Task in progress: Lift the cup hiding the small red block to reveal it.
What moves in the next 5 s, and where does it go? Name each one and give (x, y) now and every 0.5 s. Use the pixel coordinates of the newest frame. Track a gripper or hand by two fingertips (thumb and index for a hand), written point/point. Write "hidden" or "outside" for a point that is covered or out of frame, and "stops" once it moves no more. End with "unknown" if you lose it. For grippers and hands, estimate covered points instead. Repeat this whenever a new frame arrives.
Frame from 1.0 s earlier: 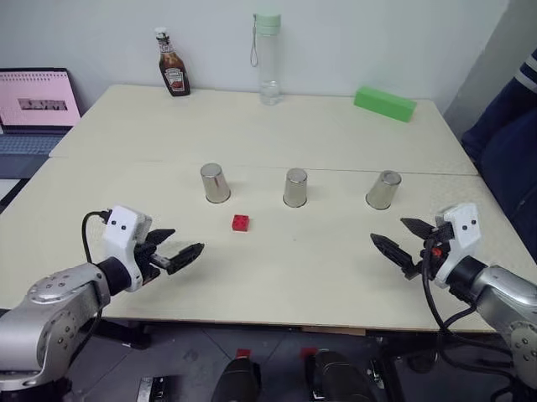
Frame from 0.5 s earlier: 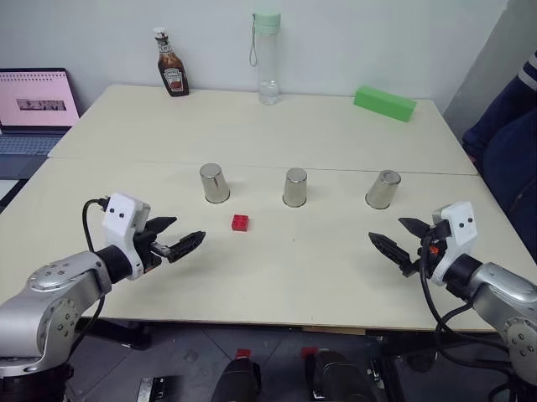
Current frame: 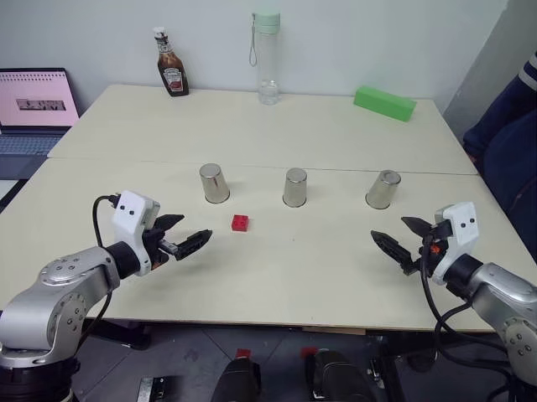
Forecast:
steel cup: (215, 183) (215, 183) (215, 183) (212, 185) (230, 209) (224, 190) (221, 183) hidden (297, 188) stops
steel cup: (295, 188) (295, 188) (295, 188) (295, 188) (295, 188) (295, 188) (292, 188) (211, 185) (206, 183) (209, 183) (212, 183)
left gripper: (185, 216)/(212, 231) (187, 216)/(215, 231) (187, 220)/(214, 235) (186, 218)/(214, 234) (185, 214)/(213, 229) (185, 209)/(212, 225) (185, 209)/(213, 224) (184, 208)/(212, 224) (183, 204)/(211, 220) (219, 201)/(243, 215) (255, 197)/(276, 210)
right gripper: (401, 219)/(371, 231) (399, 218)/(368, 230) (399, 219)/(369, 232) (399, 219)/(369, 232) (399, 217)/(368, 230) (400, 216)/(369, 228) (401, 215)/(369, 227) (400, 214)/(368, 226) (401, 216)/(370, 227) (396, 218)/(366, 232) (390, 219)/(361, 237)
hand on the left: outside outside (428, 125)/(415, 134) (262, 178)/(241, 176) (243, 214)/(218, 217) (236, 196)/(212, 199) (233, 193)/(210, 195) outside (308, 199)/(287, 199) outside outside
hand on the right: outside outside outside (515, 156)/(532, 167) (506, 156)/(523, 168) (451, 124)/(455, 140) (286, 170)/(279, 179) (206, 168)/(193, 178) (204, 170)/(186, 183) outside outside

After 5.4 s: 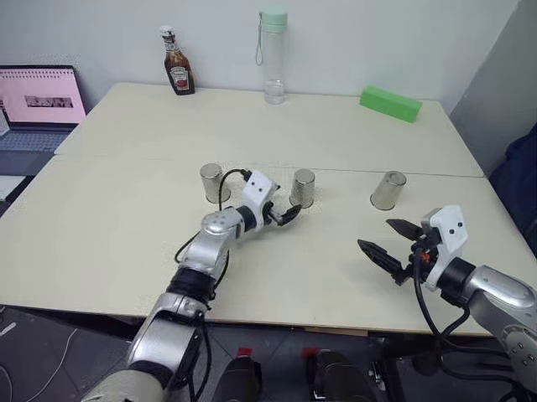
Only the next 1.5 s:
steel cup: (303, 188) (303, 188) (292, 185) (257, 184)
left gripper: (284, 194)/(301, 206) (295, 179)/(313, 188) (284, 175)/(303, 181) (247, 174)/(267, 178)

